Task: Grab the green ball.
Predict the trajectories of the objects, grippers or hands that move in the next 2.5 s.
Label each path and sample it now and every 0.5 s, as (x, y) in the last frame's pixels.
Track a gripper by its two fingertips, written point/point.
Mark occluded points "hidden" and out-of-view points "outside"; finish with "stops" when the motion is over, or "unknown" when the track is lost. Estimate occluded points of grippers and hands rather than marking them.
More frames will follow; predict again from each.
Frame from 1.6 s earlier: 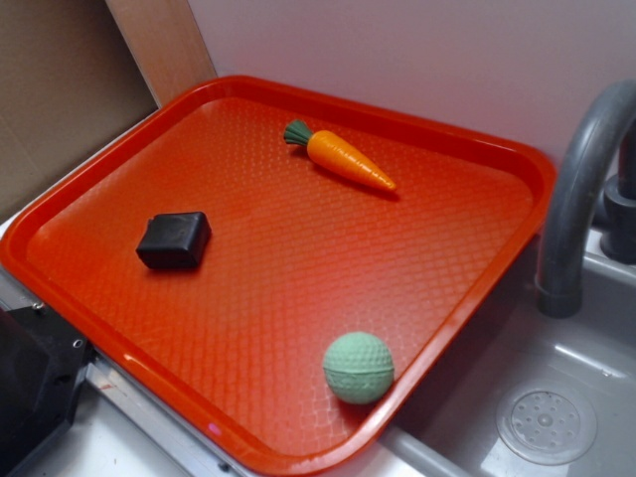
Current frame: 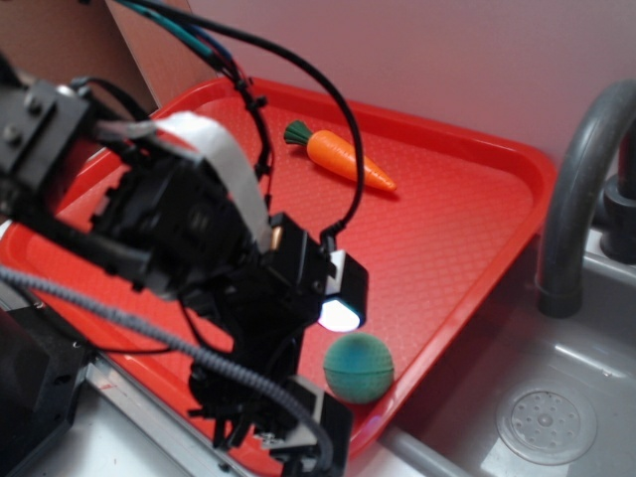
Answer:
green dimpled ball: (359, 368) (359, 368) (359, 368) (366, 367) (390, 359) (301, 346)
robot's right gripper: (372, 326)/(352, 442) (376, 318)/(360, 436) (348, 321)/(333, 416) (378, 331)/(366, 425) (411, 331)/(409, 401) (290, 265)/(294, 314)

